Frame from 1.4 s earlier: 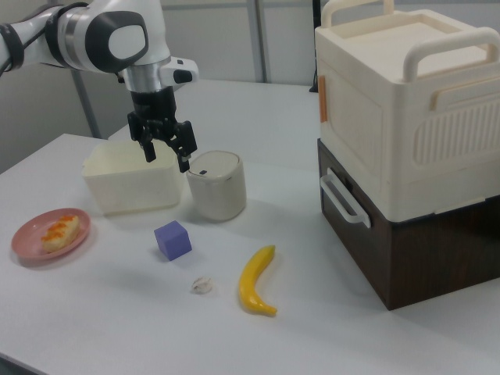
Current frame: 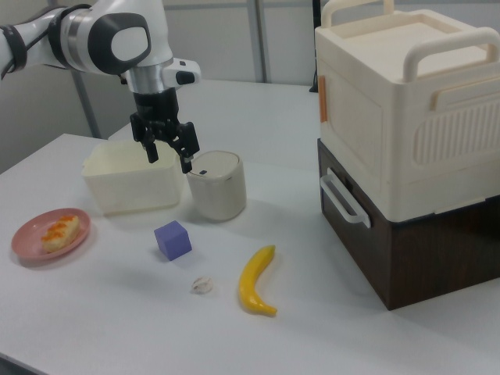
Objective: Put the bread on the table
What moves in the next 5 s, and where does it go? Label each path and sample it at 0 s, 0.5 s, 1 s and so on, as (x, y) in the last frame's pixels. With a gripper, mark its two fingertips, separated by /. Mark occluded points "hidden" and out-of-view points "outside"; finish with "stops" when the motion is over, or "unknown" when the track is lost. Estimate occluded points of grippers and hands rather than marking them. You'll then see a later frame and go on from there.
bread with orange topping: (60, 233) (60, 233) (60, 233) (60, 233) (60, 233) (60, 233) (67, 227) (74, 220) (115, 247) (121, 252) (121, 253)
black robot gripper: (154, 162)/(187, 172) (147, 164)/(180, 174) (141, 167)/(173, 175) (115, 183)/(146, 189) (80, 205)/(108, 210) (45, 228)/(70, 231) (52, 221)/(73, 225) (63, 212)/(80, 218) (103, 233)/(131, 232) (148, 197)/(178, 201) (176, 170)/(206, 178)

